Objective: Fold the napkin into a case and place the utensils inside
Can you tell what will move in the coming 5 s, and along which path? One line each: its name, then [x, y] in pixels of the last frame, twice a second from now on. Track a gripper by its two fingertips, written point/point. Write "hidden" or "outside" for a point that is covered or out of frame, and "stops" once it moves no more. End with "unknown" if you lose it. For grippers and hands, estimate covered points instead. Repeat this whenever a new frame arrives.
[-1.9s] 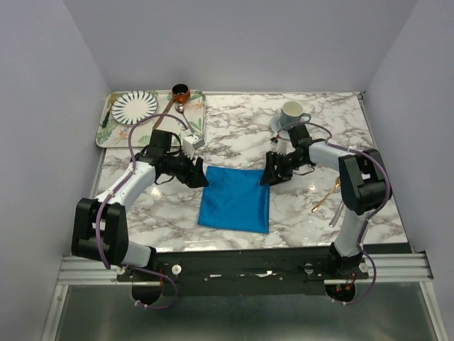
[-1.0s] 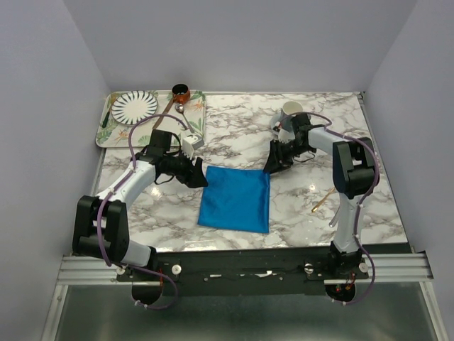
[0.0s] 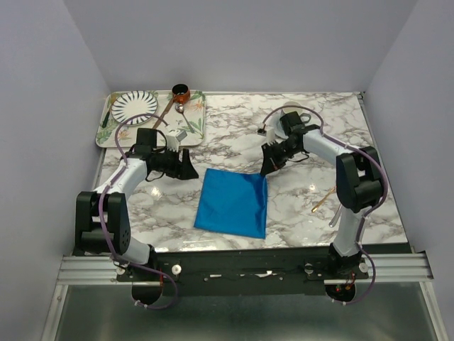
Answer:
blue napkin: [233, 203] [229, 207] [228, 212] [227, 215] [228, 214] [228, 214] [228, 215] [228, 217] [228, 209] [229, 201] [229, 202]
robot's left gripper: [188, 172]/[198, 175] [180, 170]/[190, 169] [178, 167]/[187, 170] [183, 161]/[187, 168] [202, 178]/[203, 187] [201, 184]/[201, 193] [201, 189]/[201, 189] [200, 203]/[200, 203] [202, 202]/[202, 202] [201, 190]/[201, 190] [200, 198]/[200, 198]
robot's right gripper: [262, 174]/[262, 174] [254, 183]/[254, 183] [249, 200]/[249, 200] [252, 212]/[252, 212] [252, 210]/[252, 210] [252, 211]/[252, 211] [252, 208]/[252, 208] [257, 212]/[257, 212] [254, 203]/[254, 203] [258, 194]/[258, 194] [257, 198]/[257, 198]

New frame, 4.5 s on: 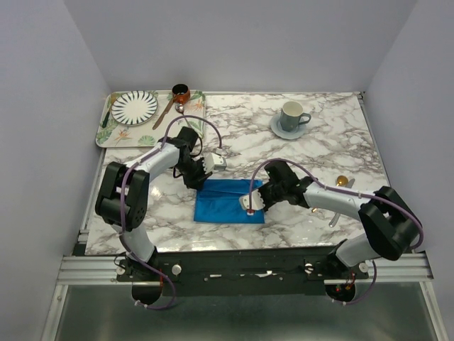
robot's left gripper: [201, 190]/[201, 190] [200, 198]/[200, 198] [200, 198]/[200, 198] [200, 198]/[200, 198] [200, 198]/[200, 198] [200, 198]/[200, 198] [198, 198]/[198, 198] [198, 204]/[198, 204] [199, 190]/[199, 190] [197, 197]/[198, 197] [218, 164]/[220, 165]
robot's right gripper: [258, 194]/[258, 194] [257, 198]/[257, 198] [262, 196]/[259, 187] [261, 172]/[265, 166] [253, 185]/[257, 184] [253, 187]/[254, 187] [254, 189]/[254, 189] [253, 193]/[253, 193] [255, 181]/[255, 181] [253, 192]/[253, 192] [253, 192]/[253, 192]

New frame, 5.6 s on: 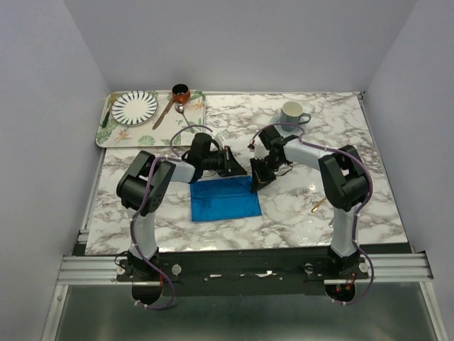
robot's left gripper: [246, 172]/[246, 172] [245, 180]/[245, 180] [245, 179]/[245, 179] [245, 179]/[246, 178] [244, 178]/[248, 177] [239, 176]/[244, 174] [220, 180]/[224, 175] [195, 183]/[199, 179] [228, 178]/[228, 178] [241, 183]/[241, 183] [241, 184]/[241, 184]
robot's right gripper: [252, 192]/[252, 192] [251, 192]/[251, 192] [249, 192]/[252, 191] [244, 187]/[246, 187] [247, 190]/[249, 190] [248, 190]/[248, 191] [248, 191]/[248, 191] [248, 191]/[248, 191] [248, 191]/[248, 191] [247, 191]/[248, 192] [248, 183]/[254, 185]

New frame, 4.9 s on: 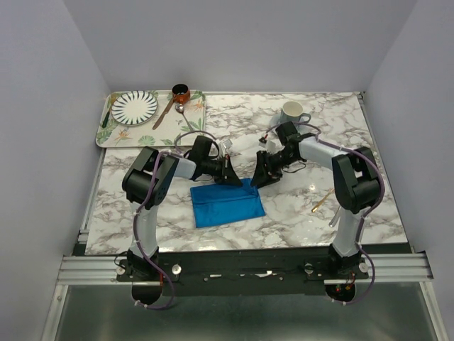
robot's left gripper: [241, 184]/[241, 184] [242, 183]/[242, 183] [243, 178]/[243, 178] [242, 181]/[242, 181] [237, 182]/[240, 182] [230, 183]/[233, 181] [202, 182]/[205, 180] [201, 178]/[205, 184] [222, 220]/[221, 230] [227, 218]/[227, 218] [229, 209]/[229, 209]
robot's right gripper: [250, 185]/[257, 187] [243, 191]/[246, 193] [244, 194]/[246, 196] [246, 183]/[248, 185] [249, 190]/[250, 191] [250, 191]/[251, 191] [250, 191]/[251, 191] [255, 195]/[255, 196] stops

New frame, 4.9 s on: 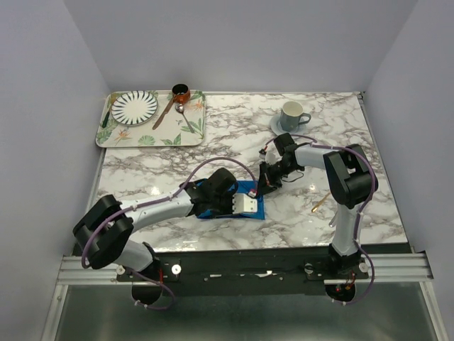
blue napkin: [230, 200] [229, 200] [231, 201] [231, 202] [231, 200] [231, 199] [227, 206] stops
robot's left gripper: [229, 210]/[229, 210] [228, 205]/[228, 205] [227, 213]/[227, 221] [231, 217]/[231, 217] [233, 205]/[233, 205] [232, 204]/[232, 204] [229, 213]/[229, 213] [228, 207]/[228, 207] stops
robot's right gripper: [256, 196]/[256, 196] [256, 197]/[256, 197] [256, 197]/[256, 197] [256, 197]/[256, 197] [257, 199]/[257, 199] [257, 199]/[257, 199] [251, 210]/[251, 210] [252, 212]/[252, 212] [254, 205]/[257, 203] [253, 196]/[258, 189] [244, 206]/[246, 192]

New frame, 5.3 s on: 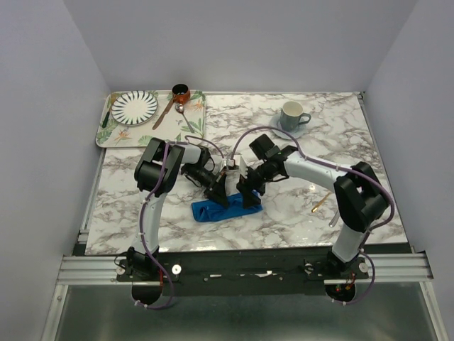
robot's left gripper: [228, 207]/[228, 207] [228, 206]/[228, 206] [214, 188]/[216, 187] [189, 179]/[193, 184] [208, 201]/[209, 211] [220, 202]/[221, 210] [220, 207]/[220, 207] [220, 205]/[220, 205] [221, 199]/[221, 206] [240, 195]/[240, 207] [244, 199]/[243, 209]
robot's right gripper: [243, 207]/[244, 194] [242, 205]/[242, 202] [241, 205]/[241, 205] [239, 207]/[239, 207] [239, 209]/[239, 209] [238, 209]/[238, 209] [240, 204]/[243, 204] [245, 202]/[248, 202] [249, 206]/[249, 206] stops

